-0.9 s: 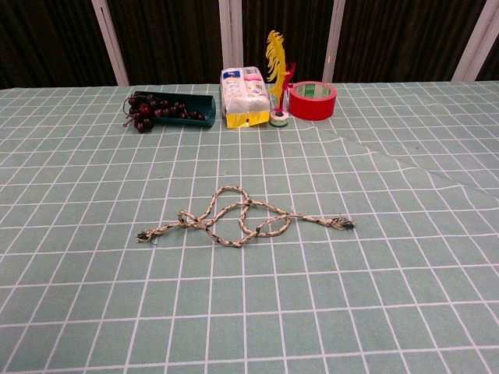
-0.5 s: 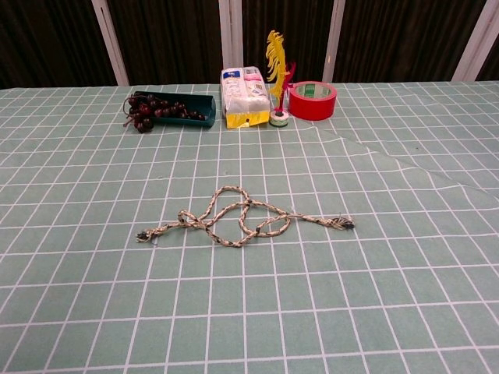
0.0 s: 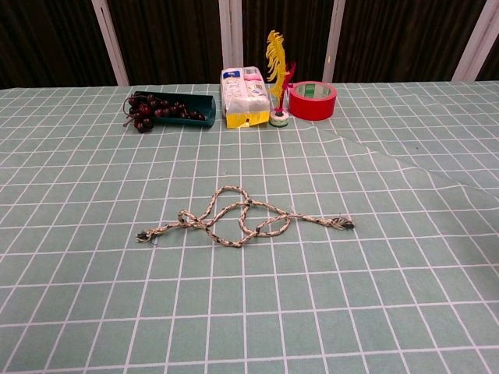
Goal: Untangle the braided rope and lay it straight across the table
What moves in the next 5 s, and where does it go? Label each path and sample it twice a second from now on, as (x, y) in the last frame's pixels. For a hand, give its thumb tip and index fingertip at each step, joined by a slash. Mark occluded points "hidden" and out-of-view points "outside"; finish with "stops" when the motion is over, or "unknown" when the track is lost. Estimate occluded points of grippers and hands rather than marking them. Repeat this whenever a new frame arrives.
braided rope: (240, 218) (240, 218) (240, 218) (240, 218) (240, 218) (240, 219) (241, 219) (245, 218) (252, 217) (255, 217) (257, 217)
left robot hand: outside outside outside outside outside outside outside (85, 206)/(102, 176) (143, 231)/(155, 207) (164, 238)/(172, 219) (171, 238)/(175, 226)
right robot hand: outside (384, 189)/(365, 150) (350, 212)/(342, 187) (325, 225)/(322, 207) (319, 223)/(319, 213) (315, 226)/(318, 219) (317, 218)/(320, 211) (335, 203)/(339, 196) (352, 190)/(356, 183) (359, 187)/(363, 181) (359, 190)/(363, 183)

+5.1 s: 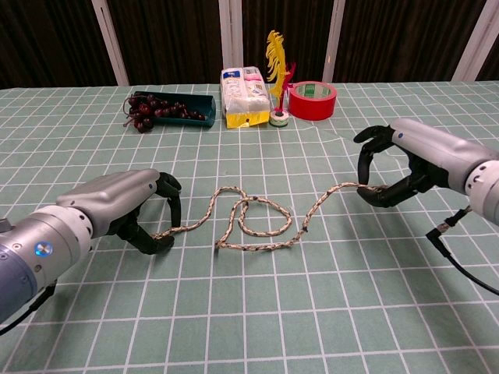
braided rope: (257, 217) (257, 218) (257, 217) (251, 210) (238, 202) (245, 193) (248, 195) (249, 192) (249, 199) (249, 219) (249, 219)
left robot hand: (172, 238)/(176, 228) (172, 236)/(175, 229) (163, 226)/(166, 219) (107, 192)/(110, 186) (34, 161)/(37, 155) outside outside outside (0, 209)/(2, 201) (0, 226)/(4, 206) outside
right robot hand: (359, 190)/(363, 183) (362, 190)/(366, 183) (366, 190)/(370, 183) (394, 179)/(398, 172) (444, 165)/(448, 158) outside outside outside outside outside outside

